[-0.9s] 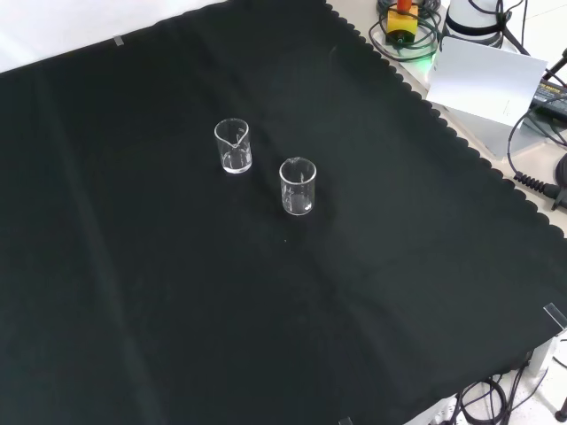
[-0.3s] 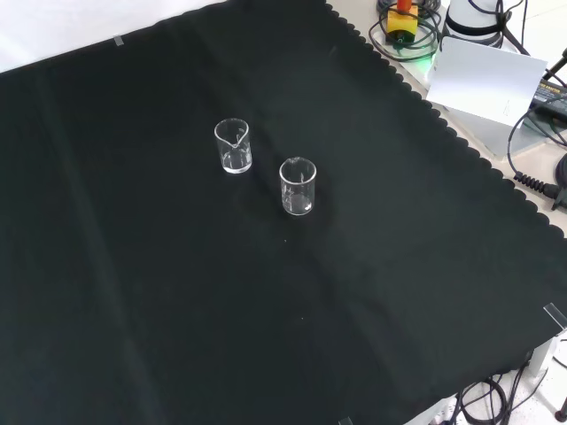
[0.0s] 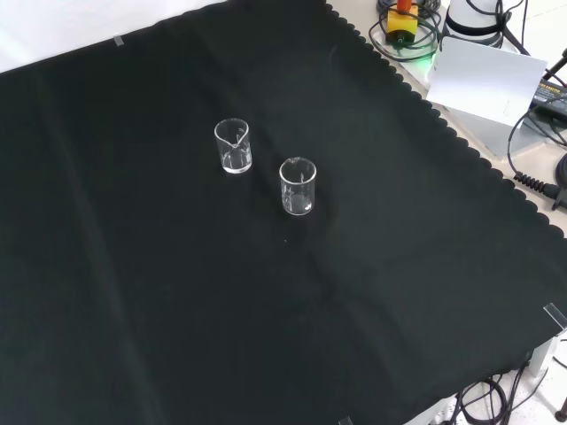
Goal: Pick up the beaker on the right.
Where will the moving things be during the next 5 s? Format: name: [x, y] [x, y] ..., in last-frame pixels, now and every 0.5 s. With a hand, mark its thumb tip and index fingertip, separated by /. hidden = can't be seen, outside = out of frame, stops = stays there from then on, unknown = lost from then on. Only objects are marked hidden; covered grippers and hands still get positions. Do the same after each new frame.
white robot hand: outside outside outside [236, 42]/[166, 26] [224, 19]/[158, 1] [218, 24]/[154, 16] [237, 97]/[171, 95] [243, 103]/[176, 105] [254, 115]/[188, 121] [256, 126]/[193, 134] [257, 133]/[197, 142]

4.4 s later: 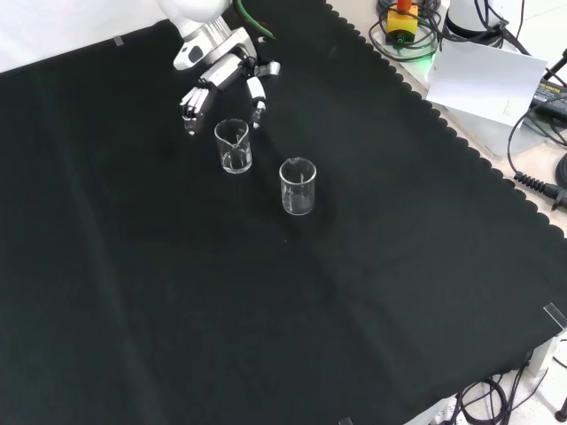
clear glass beaker: [234, 146] [234, 146] [234, 146] [234, 146] [234, 146] [234, 146] [234, 146] [234, 145] [235, 139] [237, 125] [239, 112]
white robot hand: [256, 126]/[192, 133] [257, 132]/[197, 141] [257, 138]/[201, 149] [258, 143]/[203, 155] [258, 145]/[202, 157] [259, 147]/[201, 158] [258, 149]/[203, 159] [256, 150]/[211, 158] [259, 144]/[216, 150] [264, 131]/[217, 136] [268, 118]/[217, 124]

